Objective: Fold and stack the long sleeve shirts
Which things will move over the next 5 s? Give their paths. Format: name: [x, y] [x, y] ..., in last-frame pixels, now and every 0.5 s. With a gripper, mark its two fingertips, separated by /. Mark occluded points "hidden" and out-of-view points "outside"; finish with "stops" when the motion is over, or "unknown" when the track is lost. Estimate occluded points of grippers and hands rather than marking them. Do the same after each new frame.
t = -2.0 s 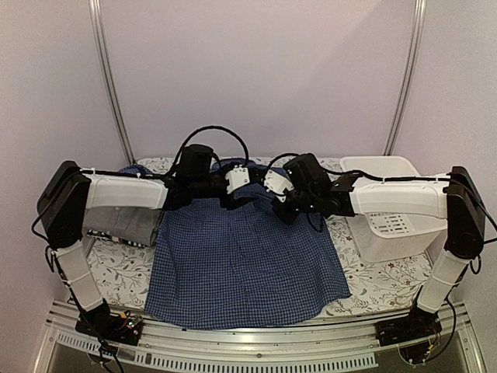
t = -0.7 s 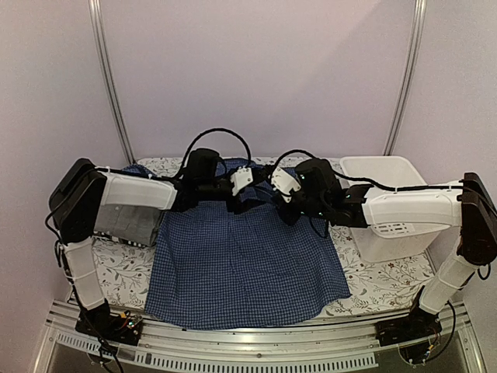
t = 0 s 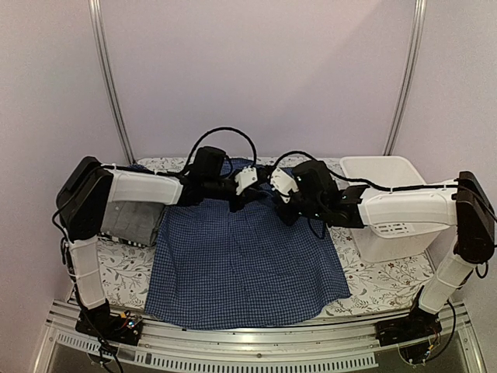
robot's left gripper: [265, 193]/[265, 196] [259, 183]/[259, 183] [215, 152]/[215, 152] [190, 156]/[190, 156] [173, 142]/[173, 142] [174, 146]/[174, 146] [175, 148]/[175, 148] [175, 149]/[175, 149] [176, 150]/[176, 150] [177, 150]/[177, 150] [181, 140]/[181, 140]
robot's right gripper: [272, 201]/[273, 200] [270, 209]/[299, 196] [301, 211]/[331, 212] [315, 249]/[340, 250] [327, 269]/[343, 268] [306, 284]/[319, 281] [311, 301]/[322, 298] [314, 300]/[322, 298] [319, 300]/[326, 298] [319, 297]/[320, 297] [321, 295]/[321, 295]

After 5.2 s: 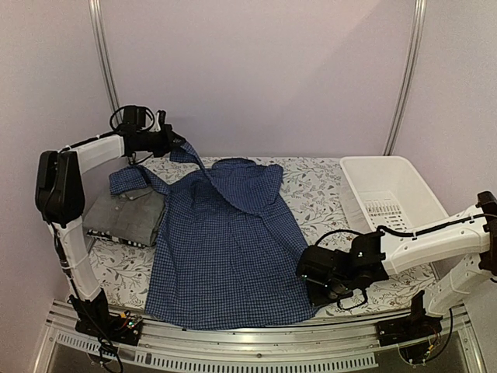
robot's left gripper: [184, 141]/[184, 141] [187, 140]/[187, 140] [187, 141]/[187, 141] [187, 141]/[187, 141] [188, 141]/[188, 141] [188, 138]/[188, 138] [190, 111]/[190, 111] [190, 117]/[190, 117] [188, 121]/[188, 121] [186, 125]/[186, 125] [197, 129]/[197, 129]
robot's right gripper: [315, 296]/[315, 296] [313, 300]/[319, 299] [308, 292]/[318, 290] [319, 297]/[329, 295] [324, 296]/[325, 296] [327, 295]/[327, 295] [285, 286]/[285, 286] [252, 292]/[252, 292] [257, 303]/[257, 303] [259, 293]/[269, 292] [288, 301]/[290, 300]

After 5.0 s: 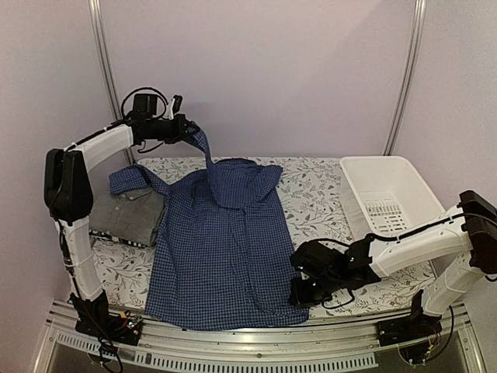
robot's left gripper: [199, 130]/[199, 130] [186, 142]/[186, 142] [170, 153]/[170, 153] [165, 163]/[165, 163] [185, 164]/[185, 164] [237, 192]/[237, 192] [266, 242]/[266, 242] [273, 257]/[273, 257] [268, 268]/[272, 273] [261, 254]/[265, 258] [249, 241]/[254, 242]
robot's right gripper: [289, 302]/[291, 301] [288, 304]/[289, 304] [287, 304]/[288, 304] [287, 304]/[288, 304] [280, 293]/[282, 293] [280, 230]/[292, 232] [291, 221]/[311, 227] [292, 222]/[313, 227] [295, 232]/[312, 235] [286, 263]/[297, 263] [282, 282]/[293, 282]

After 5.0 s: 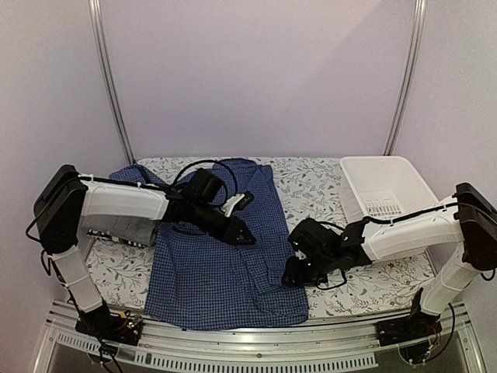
blue checked long sleeve shirt: [221, 246] [221, 246] [221, 246] [221, 246] [221, 246] [225, 246] [240, 245] [258, 245] [262, 245] stops
robot's left gripper: [249, 240]/[254, 242] [247, 239]/[253, 240] [246, 238]/[252, 239] [239, 229]/[244, 229] [214, 212]/[220, 210] [205, 209]/[211, 208] [204, 209]/[211, 208] [192, 193]/[198, 191] [144, 169]/[153, 164] [132, 172]/[149, 166] [124, 175]/[141, 165]
robot's right gripper: [282, 282]/[293, 282] [289, 285]/[289, 285] [290, 289]/[290, 289] [281, 269]/[295, 271] [254, 233]/[264, 234] [259, 232]/[267, 233] [282, 229]/[289, 231] [303, 229]/[311, 233] [294, 218]/[307, 222] [286, 206]/[303, 208] [285, 203]/[303, 206]

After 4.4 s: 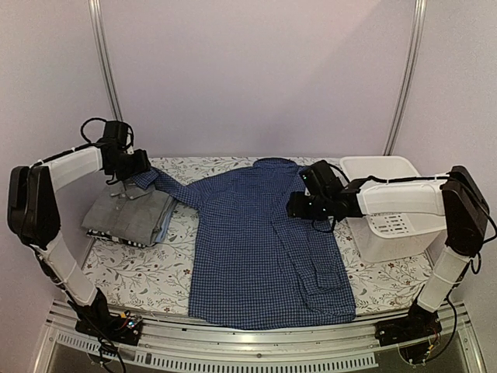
robot's left gripper: [134, 172]/[149, 166] [125, 173]/[142, 165] [127, 178]/[140, 167] [145, 172]/[145, 172] [153, 172]/[164, 166] [164, 178]/[177, 176] [174, 176]/[174, 176] [211, 181]/[211, 181] [216, 192]/[230, 192] [196, 169]/[211, 166] [201, 168]/[214, 166]
robot's right gripper: [287, 207]/[304, 210] [285, 203]/[303, 206] [285, 202]/[303, 204] [287, 194]/[303, 197] [288, 192]/[304, 195] [290, 192]/[306, 195] [293, 189]/[309, 192] [294, 191]/[310, 194] [294, 192]/[311, 195] stops

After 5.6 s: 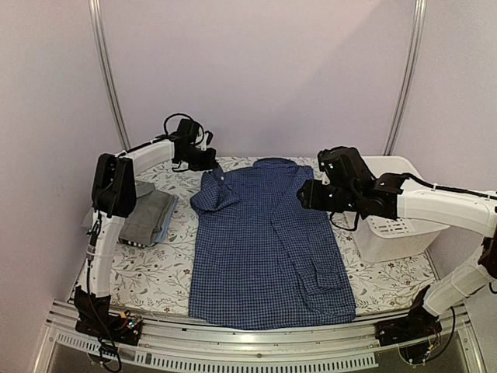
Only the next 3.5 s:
robot's left gripper: [216, 166]/[216, 166] [224, 143]/[224, 143] [235, 167]/[235, 167] [243, 217]/[243, 217] [230, 248]/[230, 248] [227, 257]/[227, 257] [227, 258]/[227, 258] [216, 255]/[224, 256]
robot's right gripper: [297, 195]/[313, 197] [294, 186]/[310, 187] [281, 174]/[297, 173] [269, 196]/[285, 194] [256, 242]/[272, 240] [244, 254]/[260, 253] [237, 254]/[250, 252] [247, 243]/[247, 243]

